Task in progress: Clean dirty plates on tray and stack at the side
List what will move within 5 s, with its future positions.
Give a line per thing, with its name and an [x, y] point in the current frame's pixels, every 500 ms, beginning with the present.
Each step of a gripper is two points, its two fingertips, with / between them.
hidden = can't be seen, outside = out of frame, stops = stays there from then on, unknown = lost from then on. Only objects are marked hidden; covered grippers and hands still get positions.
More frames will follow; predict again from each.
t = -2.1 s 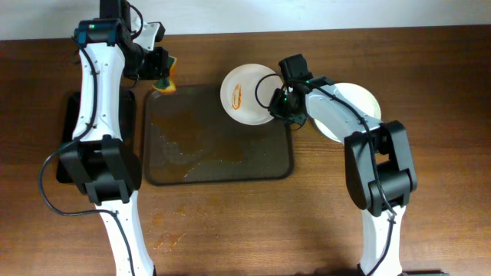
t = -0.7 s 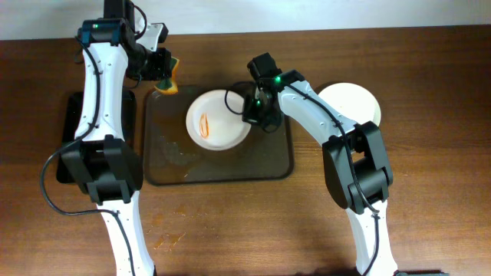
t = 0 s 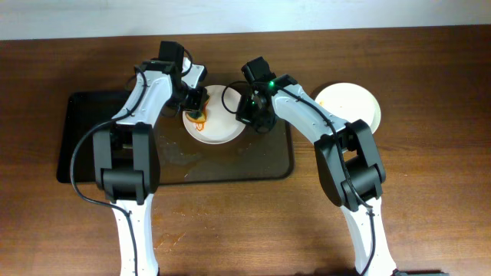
white plate with sauce stain: [215, 114] [212, 120] [208, 125] [211, 117] [206, 129] [210, 114] [209, 114] [209, 117] [230, 120] [247, 110] [263, 87]
yellow and green sponge: [198, 110] [199, 122] [199, 135] [207, 105] [195, 133] [209, 107] [206, 107] [201, 111] [173, 95] [156, 85] [156, 85]
robot's left gripper: [206, 105]/[206, 105] [217, 113]/[217, 113] [202, 134]/[202, 134] [219, 95]/[219, 95] [205, 134]/[205, 134] [214, 102]/[214, 102] [213, 102]/[213, 102] [211, 106]/[211, 106] [161, 75]/[161, 75] stops
robot's right gripper: [244, 122]/[245, 122] [244, 121]/[245, 121] [239, 124]/[239, 125] [242, 122]/[242, 122] [238, 125]/[238, 125] [240, 122]/[240, 123] [239, 121]/[240, 122] [239, 121]/[240, 121] [258, 115]/[258, 115] [260, 94]/[260, 94] [278, 91]/[278, 91]

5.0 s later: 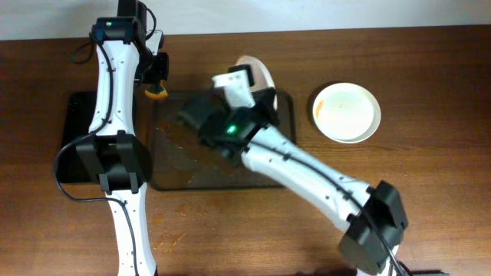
white plate with sauce stain: [256, 87] [331, 96] [341, 106] stops
yellow and green sponge: [156, 85] [144, 90] [103, 113] [85, 146] stops
robot's left gripper: [164, 78]/[164, 78] [164, 77]/[164, 77] [106, 102]/[106, 102] [72, 135]/[108, 126] [78, 70]/[120, 63] [78, 71]/[120, 63] [79, 71]/[121, 64] [79, 71]/[121, 64] [79, 71]/[121, 64] [83, 55]/[124, 49] [90, 104]/[138, 110]
robot's right gripper: [273, 90]/[273, 90] [384, 103]/[384, 103] [344, 109]/[369, 123] [329, 92]/[359, 102] [368, 73]/[417, 78] [383, 72]/[438, 72] [347, 158]/[390, 153] [341, 168]/[381, 163] stops

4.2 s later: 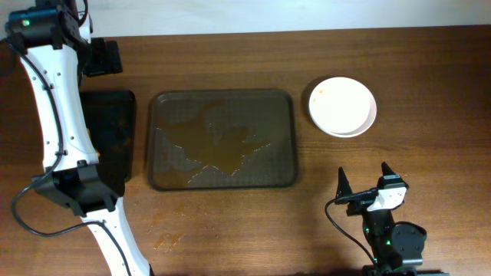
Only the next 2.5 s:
robot's left gripper: [78, 72]/[120, 65] [86, 65]/[131, 69] [99, 138]/[146, 142] [122, 168]/[165, 175] stops

